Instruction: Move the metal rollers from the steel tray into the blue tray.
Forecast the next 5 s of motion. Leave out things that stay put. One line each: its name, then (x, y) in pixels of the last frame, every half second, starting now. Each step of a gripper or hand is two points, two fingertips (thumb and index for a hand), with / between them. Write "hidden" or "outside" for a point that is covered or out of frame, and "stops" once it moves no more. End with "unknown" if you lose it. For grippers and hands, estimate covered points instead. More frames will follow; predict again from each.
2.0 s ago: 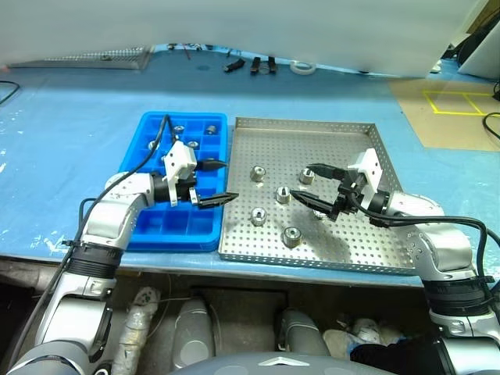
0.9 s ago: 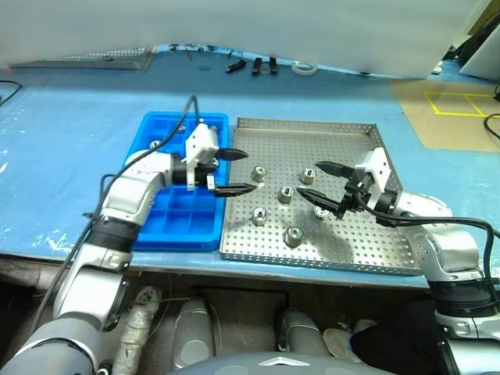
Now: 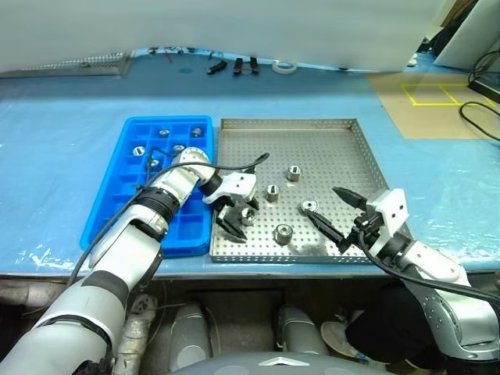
metal roller: (248, 216) (245, 216) (245, 218) (235, 194) (194, 170) (154, 162) (166, 166) (159, 172) (141, 181) (122, 190) (120, 191)
large metal roller: (283, 234) (279, 234) (279, 234) (284, 235) (297, 239) (312, 244) (312, 243) (306, 241) (293, 238) (281, 235) (273, 221)
metal roller: (248, 171) (242, 173) (242, 173) (248, 174) (261, 174) (279, 177) (281, 177) (273, 176) (258, 175) (244, 174) (243, 174)
metal roller: (272, 193) (269, 193) (268, 193) (274, 193) (287, 196) (303, 203) hidden hidden hidden hidden hidden
large metal roller: (309, 206) (305, 206) (305, 206) (310, 208) (324, 214) (343, 222) (344, 221) (336, 218) (321, 212) (306, 207) (305, 206)
left gripper: (247, 239)/(259, 209) (246, 235)/(255, 213) (249, 233)/(254, 216) (241, 204)/(245, 188) (206, 176)/(200, 162) (166, 163)/(152, 157) (182, 162)/(161, 158) (208, 177)/(190, 166) (241, 210)/(235, 191) (273, 243)/(280, 216) (273, 236)/(280, 211)
right gripper: (305, 211)/(332, 188) (303, 211)/(330, 188) (298, 210)/(325, 186) (283, 216)/(300, 184) (252, 207)/(259, 170) (239, 205)/(243, 167) (244, 206)/(249, 168) (260, 213)/(271, 178) (284, 226)/(303, 196) (308, 239)/(336, 213) (307, 235)/(334, 207)
human hand: outside outside (481, 256)/(477, 266) outside outside outside outside outside outside (495, 268)/(484, 277) outside

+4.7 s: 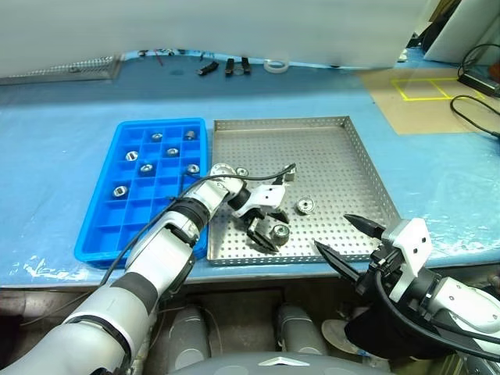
metal roller: (120, 191) (120, 191) (121, 190) (125, 188) (174, 166) (174, 165) (173, 165) hidden (136, 180) (134, 181) (131, 183)
large metal roller: (280, 234) (269, 213) (258, 191) (216, 184) (160, 192) (148, 200) (155, 205) hidden (122, 226) (120, 227) (118, 229)
metal roller: (242, 174) (243, 174) (243, 174) (259, 175) hidden hidden hidden (269, 173) (254, 173) (253, 172) (252, 168)
metal roller: hidden hidden (270, 194) (285, 197) (305, 202) hidden hidden hidden (280, 191) (278, 191) (276, 191)
large metal roller: (305, 205) (306, 206) (307, 207) (323, 213) (343, 222) (349, 225) (348, 224) hidden (318, 206) (315, 205) (314, 204)
left gripper: (278, 251)/(288, 223) (270, 225)/(274, 203) (263, 200)/(260, 183) (223, 190)/(214, 177) (171, 196)/(156, 185) (163, 195)/(142, 183) (204, 173)/(181, 157) (261, 150)/(240, 136) (271, 163)/(249, 154) (264, 173)/(249, 163) (260, 175)/(247, 164)
right gripper: (314, 241)/(344, 215) (303, 231)/(328, 202) (291, 222)/(312, 190) (261, 205)/(271, 170) (237, 201)/(239, 163) (236, 207)/(237, 169) (243, 203)/(249, 166) (261, 192)/(279, 159) (278, 192)/(305, 165) stops

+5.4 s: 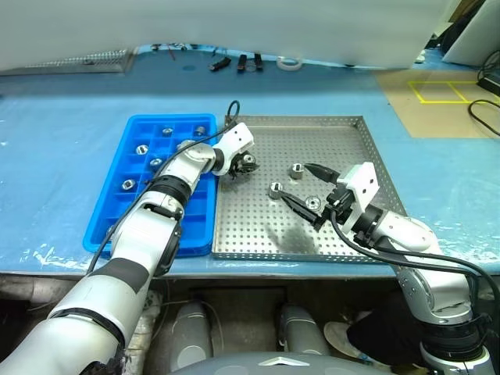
metal roller: (129, 184) hidden (170, 166) (179, 163) (171, 165) (152, 170) (133, 180) hidden hidden hidden hidden
large metal roller: (114, 231) (129, 223) (148, 212) hidden hidden hidden (120, 226) hidden hidden hidden hidden
metal roller: (248, 160) (209, 163) (170, 177) (184, 182) (190, 184) hidden hidden hidden hidden hidden hidden
metal roller: (275, 191) (288, 191) hidden hidden hidden (297, 191) (278, 189) (281, 190) (286, 189) (286, 187) (280, 184)
large metal roller: (312, 204) hidden (341, 219) hidden hidden (330, 211) (314, 202) hidden hidden hidden hidden
left gripper: (259, 166)/(245, 155) (223, 167)/(210, 155) (185, 179)/(168, 168) (199, 181)/(176, 171) (227, 177)/(201, 162) (267, 168)/(250, 146) (278, 181)/(265, 154) (249, 200)/(240, 171) (249, 199)/(239, 169) (251, 199)/(241, 170) (247, 202)/(237, 173)
right gripper: (278, 191)/(304, 165) (252, 189)/(269, 158) (228, 193)/(235, 158) (230, 193)/(238, 159) (246, 191)/(258, 158) (271, 184)/(292, 155) (285, 186)/(312, 163) (274, 182)/(299, 164) (265, 186)/(288, 169) (264, 191)/(285, 177) (263, 182)/(276, 174)

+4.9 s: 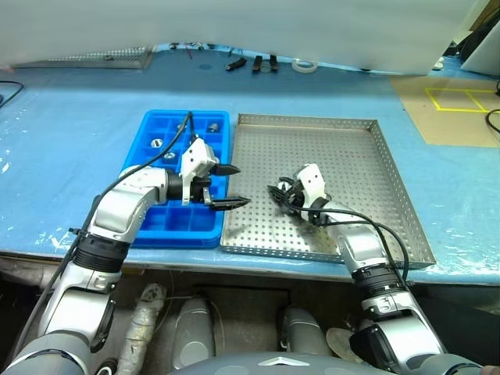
metal roller: hidden (143, 175) (156, 170) (169, 165) (179, 161) (164, 166) (148, 171) (145, 173) hidden hidden hidden
metal roller: (284, 187) (266, 168) (248, 176) (229, 184) (213, 188) hidden hidden hidden hidden hidden hidden
large metal roller: hidden hidden hidden hidden (358, 218) (343, 208) (329, 198) hidden (325, 200) stops
left gripper: (251, 200)/(241, 170) (234, 210)/(221, 181) (220, 212)/(204, 185) (207, 214)/(188, 189) (198, 214)/(174, 191) (222, 206)/(203, 181) (245, 200)/(230, 173) (243, 207)/(229, 180) (241, 218)/(229, 189) stops
right gripper: (267, 186)/(280, 178) (248, 168)/(259, 159) (229, 166)/(243, 152) (210, 164)/(227, 145) (195, 161)/(214, 138) (243, 157)/(265, 137) (292, 169)/(317, 152) outside (292, 169)/(319, 154) stops
human hand: outside outside outside outside outside outside (283, 164)/(274, 141) (173, 159)/(165, 164) (170, 185)/(160, 188) (177, 190)/(165, 191) (177, 190)/(165, 191)

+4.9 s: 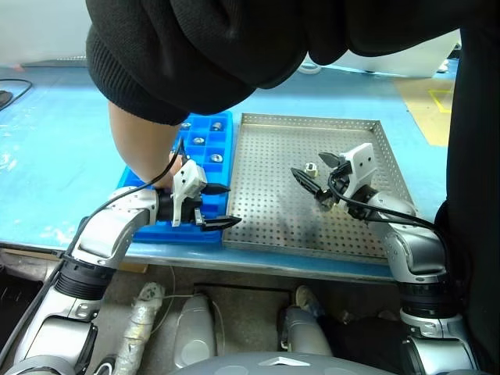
metal roller: hidden hidden (146, 173) (146, 173) (145, 174) hidden hidden hidden hidden (160, 166) (170, 163)
large metal roller: hidden hidden hidden hidden hidden hidden hidden hidden hidden (144, 209) (153, 204)
metal roller: hidden hidden (165, 191) (165, 191) hidden hidden hidden hidden hidden (177, 186) (185, 183)
metal roller: hidden hidden hidden (271, 183) (270, 182) (272, 181) (275, 180) (272, 178) (270, 176) (223, 155) (210, 157)
large metal roller: (325, 200) (325, 200) (325, 200) (325, 200) (323, 200) hidden hidden hidden hidden (341, 205) (348, 209)
left gripper: (242, 219)/(230, 189) (241, 218)/(230, 188) (241, 217)/(230, 187) (241, 217)/(230, 186) (239, 200)/(224, 172) (228, 191)/(211, 165) (220, 196)/(202, 171) (219, 199)/(201, 174) (218, 202)/(199, 177) (192, 202)/(169, 181) (190, 202)/(163, 182)
right gripper: (291, 168)/(318, 153) (290, 167)/(317, 152) (290, 167)/(318, 152) (290, 167)/(317, 152) (283, 170)/(308, 153) (266, 173)/(288, 156) (259, 178)/(279, 163) (259, 180)/(277, 167) (259, 181)/(275, 171) (215, 161)/(229, 149) (202, 164)/(217, 152)
human hand: (177, 190)/(165, 191) (177, 189)/(166, 191) outside (276, 177)/(257, 173) outside outside outside outside outside outside outside

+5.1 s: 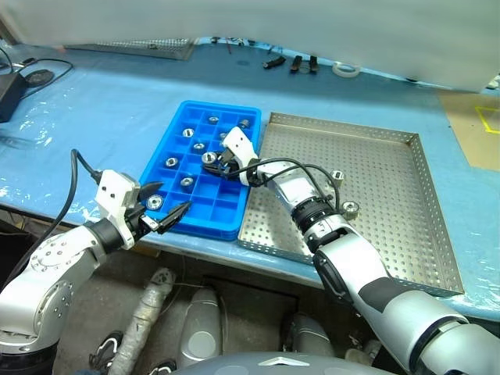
metal roller: (172, 162) (172, 162) hidden (141, 174) (140, 176) (140, 176) hidden (163, 166) (187, 159) (189, 159) (162, 166)
large metal roller: (155, 202) (155, 202) hidden hidden hidden hidden hidden (147, 208) (170, 198) (170, 197) hidden
metal roller: (187, 183) (187, 183) hidden hidden hidden hidden hidden (180, 186) (202, 180) (203, 180) hidden
metal roller: (209, 159) (212, 170) (207, 172) hidden hidden hidden (194, 177) (205, 173) hidden (227, 169) (204, 172)
large metal roller: (349, 210) (350, 210) (340, 206) (320, 197) (326, 196) (328, 195) (279, 174) (221, 173) (208, 191) (211, 211) (192, 214)
left gripper: (191, 202)/(163, 183) (203, 191)/(176, 170) (228, 190)/(210, 168) (245, 195)/(230, 170) (244, 197)/(229, 172) (241, 200)/(227, 175) (222, 204)/(204, 178) (187, 217)/(162, 195) (182, 221)/(156, 198) (190, 209)/(165, 185) (228, 194)/(210, 168)
right gripper: (202, 166)/(216, 154) (204, 164)/(222, 141) (266, 137)/(291, 120) (300, 177)/(329, 166) (314, 198)/(340, 190) (313, 197)/(334, 189) (264, 180)/(278, 167) (212, 185)/(217, 166) (199, 205)/(202, 184) (205, 205)/(211, 174) (261, 143)/(284, 126)

